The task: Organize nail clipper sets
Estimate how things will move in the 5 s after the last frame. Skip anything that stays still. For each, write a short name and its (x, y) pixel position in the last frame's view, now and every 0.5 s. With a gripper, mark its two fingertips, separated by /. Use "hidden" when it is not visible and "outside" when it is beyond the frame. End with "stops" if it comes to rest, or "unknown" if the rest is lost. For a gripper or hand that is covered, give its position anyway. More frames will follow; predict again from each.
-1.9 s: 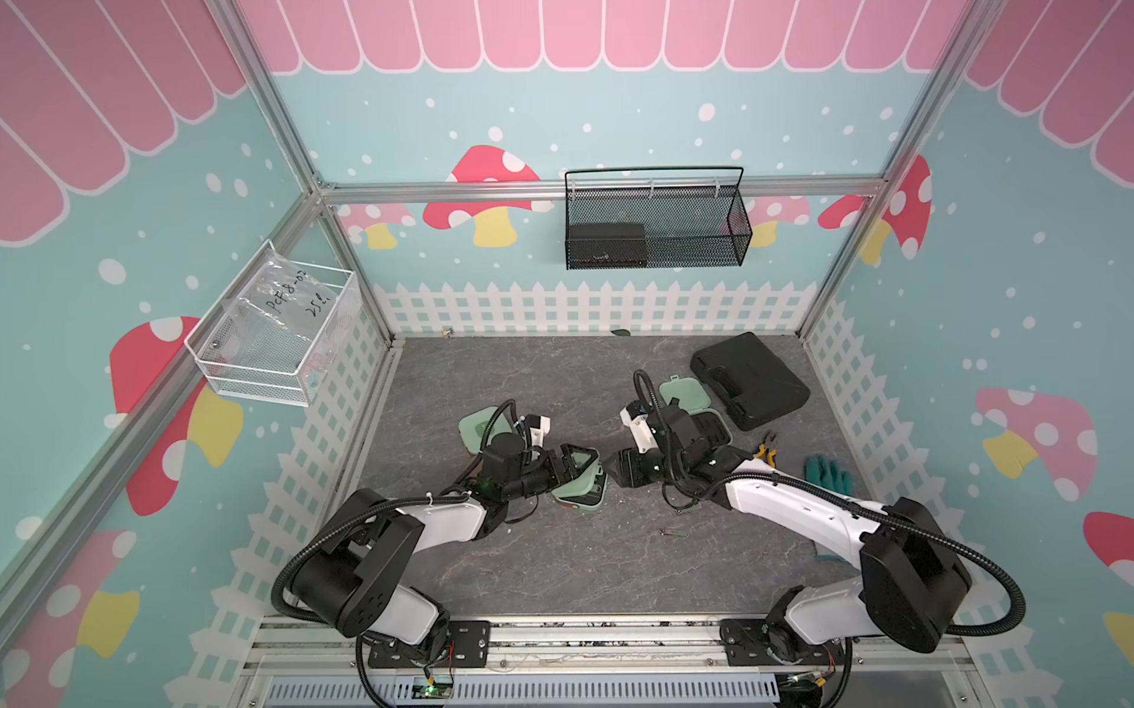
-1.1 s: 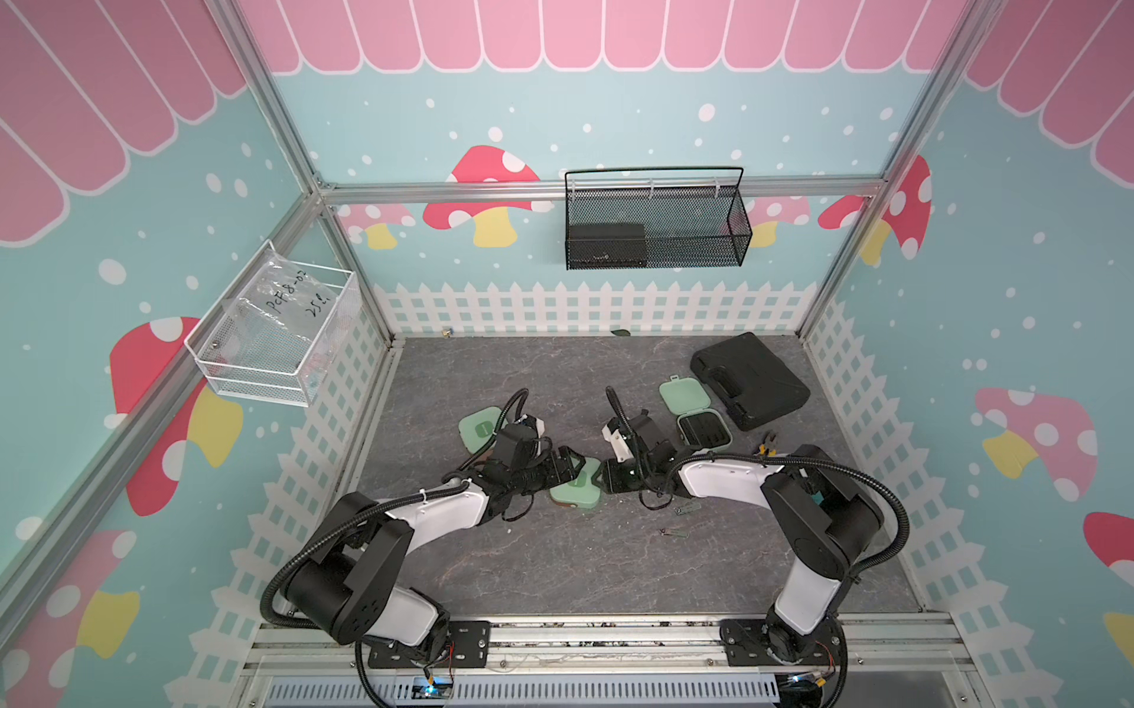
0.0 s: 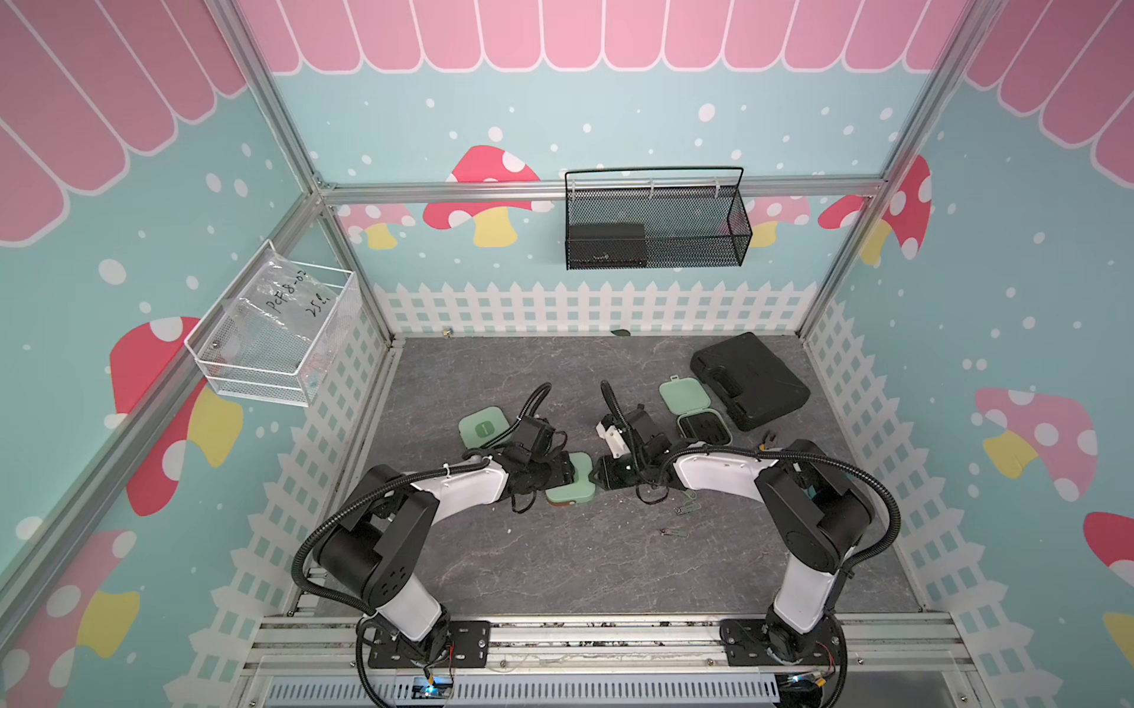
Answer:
mint green clipper case: (571, 480) (571, 480) (571, 480) (561, 463) (548, 441) (543, 433) (542, 432) hidden (542, 432) stops
mint case with black lining: (695, 414) (695, 414) (695, 414) (695, 414) (695, 414) (695, 414) (695, 414) (695, 414) (693, 412) (675, 409) (615, 428)
robot's left gripper: (546, 478)/(574, 471) (545, 484)/(574, 478) (547, 484)/(574, 478) (543, 475)/(570, 467) (523, 433)/(549, 421) (512, 421)/(549, 406) (537, 408)/(575, 397) (549, 449)/(587, 440) (541, 444)/(580, 434) (535, 446)/(576, 436) (533, 451)/(574, 441)
robot's right gripper: (591, 478)/(599, 477) (589, 479)/(595, 479) (587, 480)/(594, 480) (580, 473)/(586, 474) (556, 432)/(566, 433) (557, 416)/(573, 413) (666, 414)/(684, 412) (714, 432)/(730, 431) (720, 433)/(734, 433) (702, 425)/(709, 425) (644, 446)/(650, 444)

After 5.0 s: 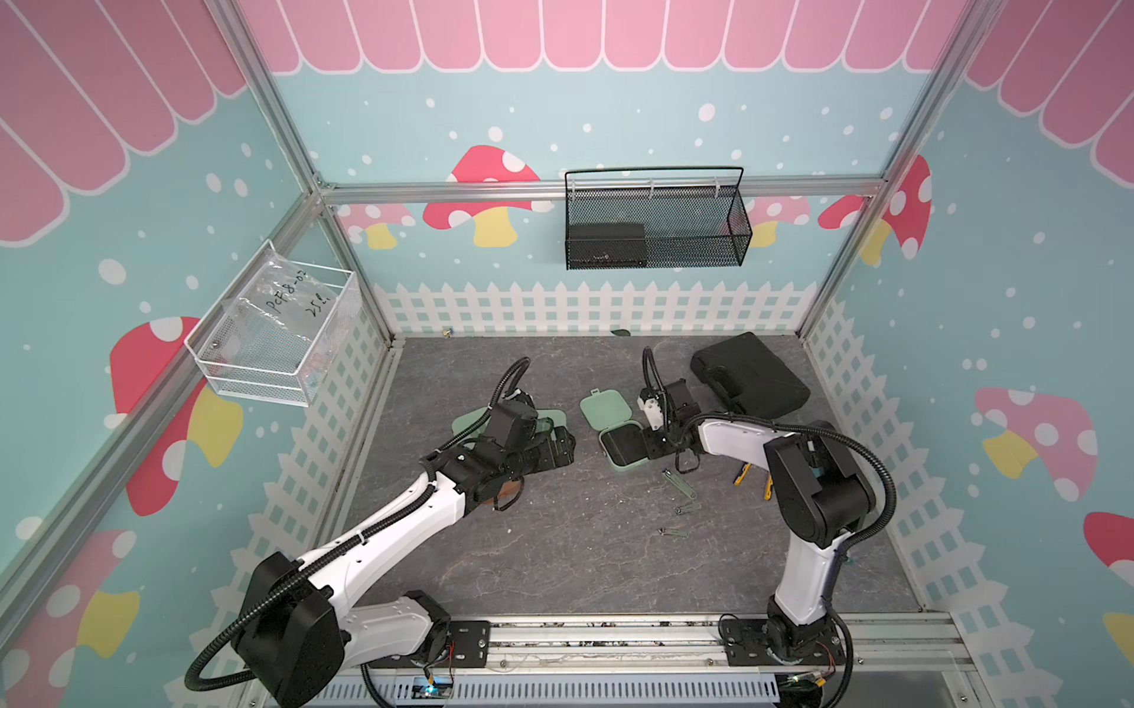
mint case with black lining: (615, 428) (604, 466) stops
large green nail clipper: (679, 485) hidden hidden hidden (679, 485) (678, 485) (646, 488) (612, 493) stops
robot's left gripper: (533, 451)/(574, 441) (528, 454)/(569, 445) (525, 458)/(566, 448) (526, 464)/(567, 455) (527, 466)/(567, 456) (527, 468)/(566, 459) (529, 477)/(567, 467) stops
robot's right gripper: (644, 446)/(650, 444) (632, 492)/(639, 489) (631, 481)/(649, 475) (664, 483)/(684, 473) (669, 492)/(685, 483) (673, 486)/(679, 483) (633, 471)/(639, 469) (599, 490)/(605, 489) stops

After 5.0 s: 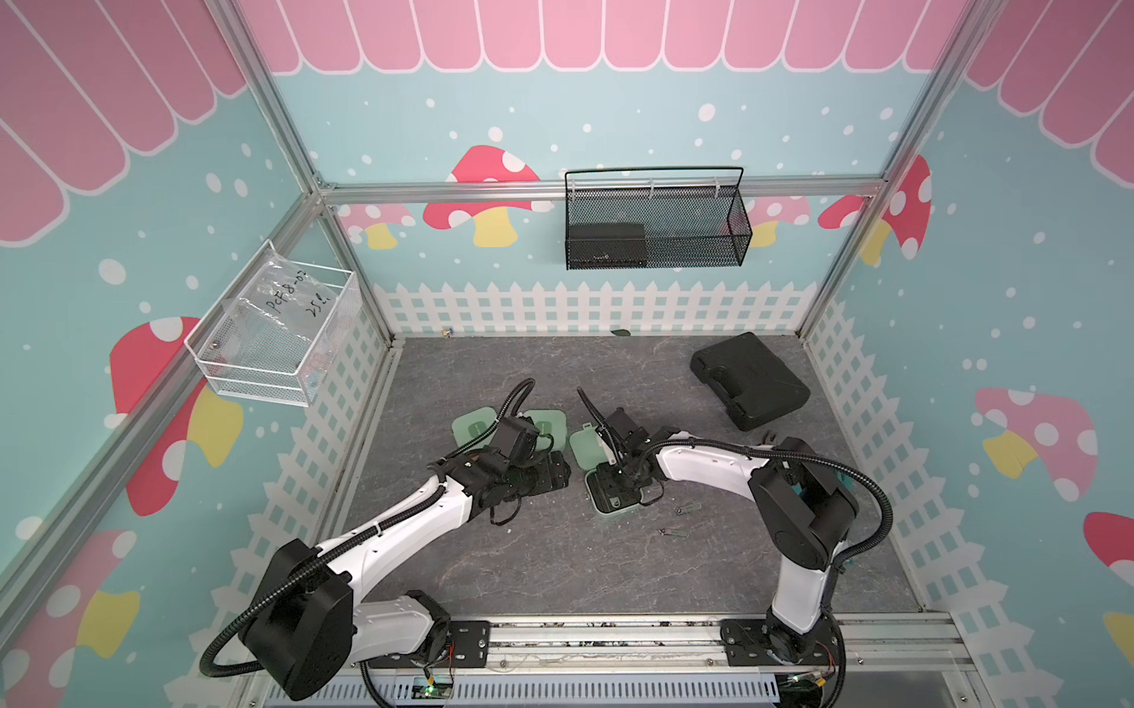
mint case with black lining: (604, 471) (595, 461) (586, 453) (590, 458) (598, 470) (604, 480) stops
robot's left gripper: (532, 481)/(569, 471) (533, 483)/(570, 473) (534, 486)/(571, 476) (534, 487)/(571, 477) (538, 487)/(565, 480) (550, 484)/(555, 482) (553, 483)/(553, 483) stops
robot's right gripper: (606, 487)/(612, 486) (602, 485)/(609, 483) (590, 469)/(596, 467) (599, 481)/(604, 478) (608, 495)/(614, 492) (612, 497)/(618, 494) (613, 496)/(620, 494) (613, 498)/(619, 496) (614, 501)/(620, 499) (611, 499)/(625, 493) (613, 495)/(615, 494)

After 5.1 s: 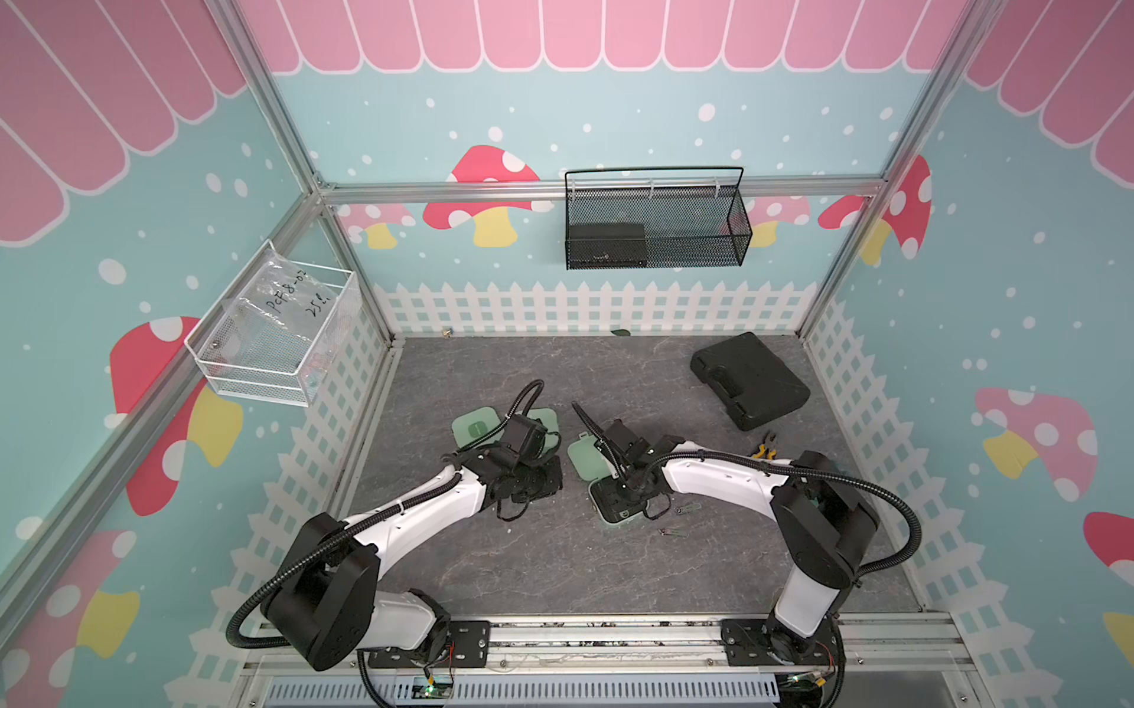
small green nail clipper: (666, 529) (666, 529) (666, 529) (666, 529) (666, 529) hidden hidden hidden hidden (634, 501) (627, 499)
robot's left gripper: (561, 482)/(561, 482) (563, 484)/(574, 480) (601, 489)/(602, 489) stops
robot's right gripper: (615, 500)/(616, 499) (613, 504)/(613, 504) (632, 478)/(632, 478) (661, 479)/(663, 479) (664, 520)/(678, 515) (668, 537)/(685, 529) (667, 536)/(685, 527) (667, 535)/(681, 528) (671, 532)/(674, 530) (645, 498)/(649, 496) (618, 494)/(621, 492)

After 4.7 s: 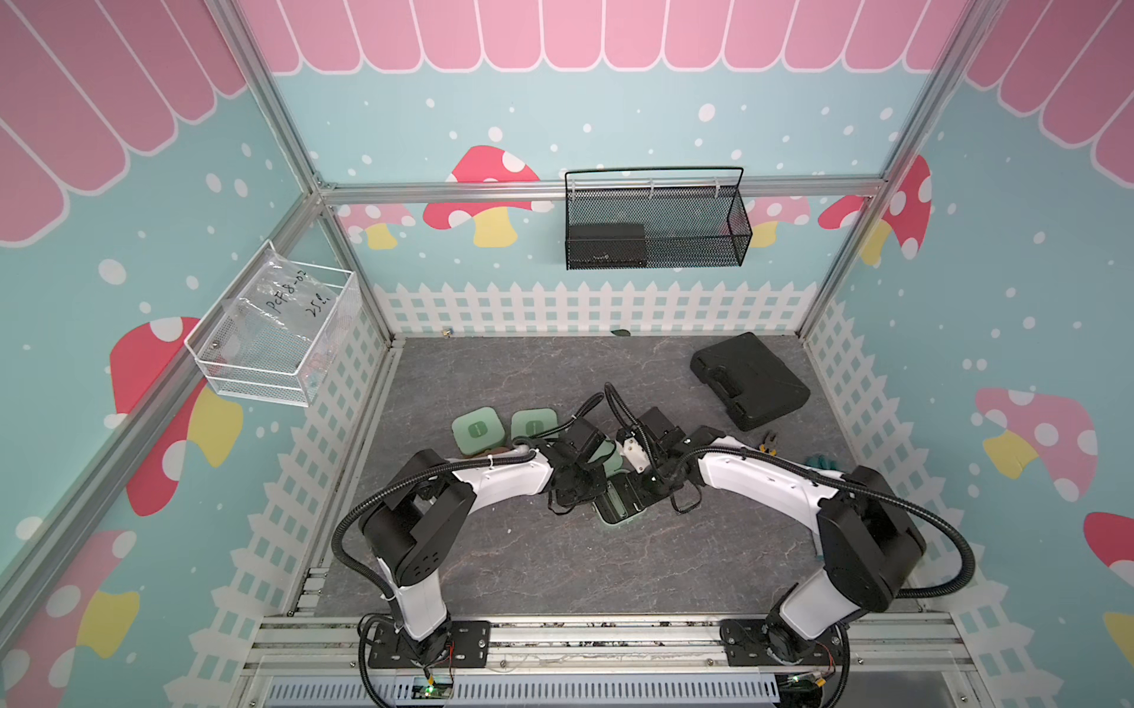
robot's right gripper: (631, 497)/(635, 495) (619, 495)/(622, 493) (623, 496)/(626, 494) (626, 495)/(629, 493) (624, 496)/(629, 494) (623, 494)/(634, 489) (643, 483)/(657, 475) (678, 520)/(680, 520) (679, 526)/(679, 526) (676, 500)/(676, 500) (670, 485)/(681, 482)

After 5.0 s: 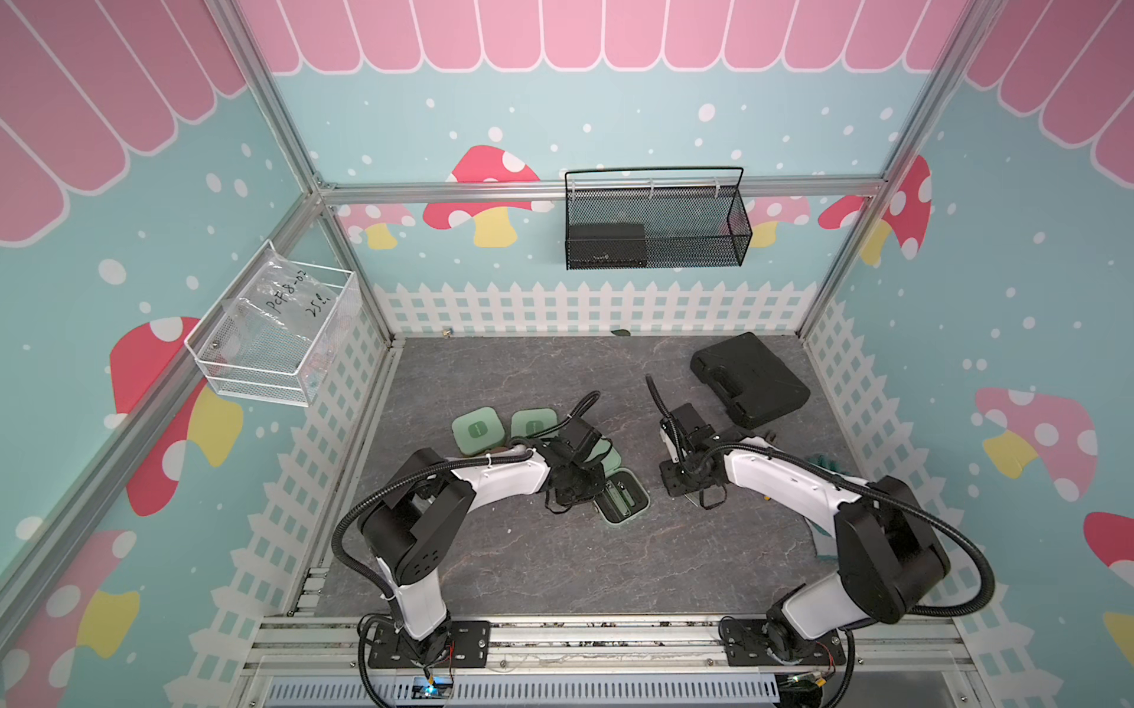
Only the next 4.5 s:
small metal manicure tool: (682, 508) (683, 505) (681, 502) (667, 496) (653, 490) (636, 493) stops
robot's right gripper: (670, 483)/(683, 480) (678, 492)/(695, 485) (683, 497)/(696, 492) (683, 495)/(686, 494) (655, 478)/(658, 476) (630, 487)/(633, 485) stops

